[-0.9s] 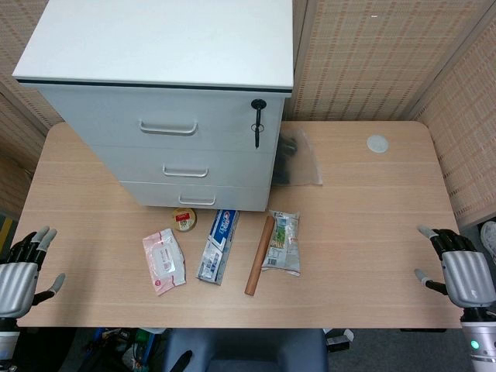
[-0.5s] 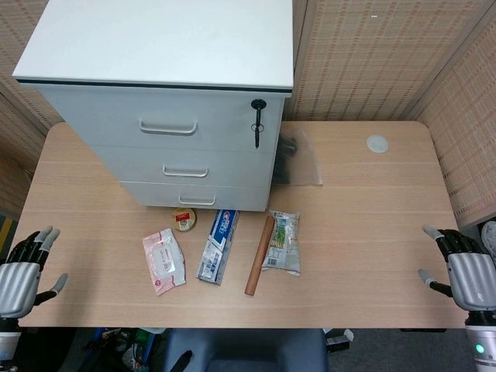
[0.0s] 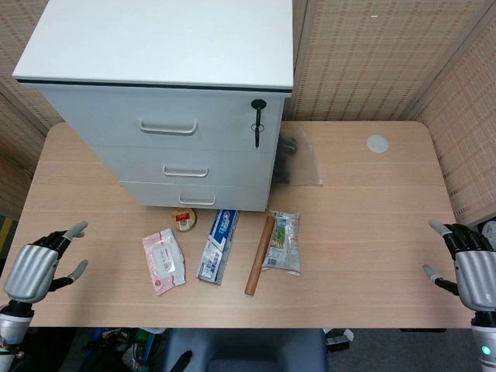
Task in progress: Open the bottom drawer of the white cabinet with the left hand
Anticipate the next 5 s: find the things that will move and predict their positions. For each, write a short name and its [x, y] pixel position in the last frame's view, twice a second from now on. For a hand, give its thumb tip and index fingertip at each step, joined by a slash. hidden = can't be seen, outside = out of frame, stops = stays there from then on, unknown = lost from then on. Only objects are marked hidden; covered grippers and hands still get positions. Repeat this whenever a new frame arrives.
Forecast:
white drawer with handle: [195, 195] [195, 195] [195, 195] [195, 195] [195, 195] [195, 200] [194, 206] [193, 211] [192, 215] [192, 218] [191, 221]
left robot hand: [86, 261]/[86, 223] [136, 243]/[157, 230] [158, 229]/[178, 213] [168, 219]/[188, 202] [173, 217]/[193, 201] [175, 221]/[195, 208] [174, 233]/[193, 222] [171, 244]/[191, 232] [167, 252]/[187, 240] [163, 259]/[184, 246] [157, 263]/[177, 250]
right robot hand: [425, 266]/[430, 222] [424, 263]/[428, 219] [424, 264]/[428, 220] [426, 264]/[431, 220] [429, 266]/[435, 221] [432, 266]/[437, 222] [431, 267]/[436, 222] [430, 267]/[436, 222] [432, 268]/[438, 224] stops

